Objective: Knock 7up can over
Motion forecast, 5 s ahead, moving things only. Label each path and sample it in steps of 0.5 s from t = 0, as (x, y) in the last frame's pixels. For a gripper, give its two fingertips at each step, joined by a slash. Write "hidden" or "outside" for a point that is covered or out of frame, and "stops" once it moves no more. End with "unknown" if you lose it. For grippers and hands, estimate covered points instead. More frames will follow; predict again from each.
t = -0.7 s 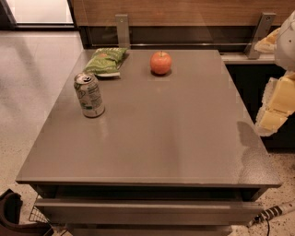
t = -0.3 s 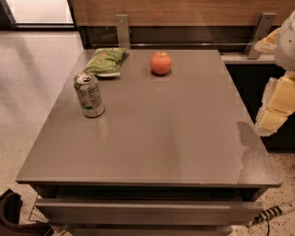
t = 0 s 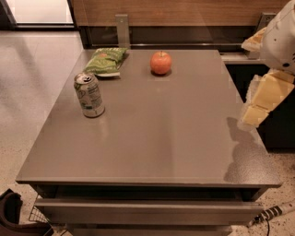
silver-green 7up can: (89, 95) (89, 95) (89, 95) (89, 95) (89, 95) (89, 95) (89, 95) (87, 96) (82, 100) stops
robot gripper with yellow fingers: (242, 127)/(242, 46) (190, 125)/(198, 54) (147, 122)/(162, 59) (129, 120)/(147, 59) (115, 121)/(136, 63) (95, 124)/(117, 73) (79, 122)/(102, 77) (70, 116)/(91, 80) (69, 106)/(82, 87) stops

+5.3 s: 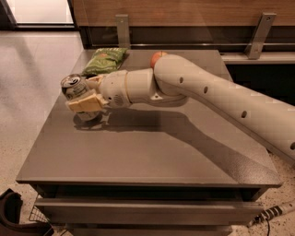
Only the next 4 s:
silver-green 7up can: (81, 97) (88, 97) (94, 98) (98, 99) (101, 100) (95, 108) (89, 113) stops
robot gripper with yellow fingers: (68, 106)/(80, 85) (76, 107)/(86, 85) (83, 110)/(91, 88) (88, 112)/(95, 90) (92, 114)/(98, 92) (86, 122)/(93, 100) (82, 128)/(88, 106) stops

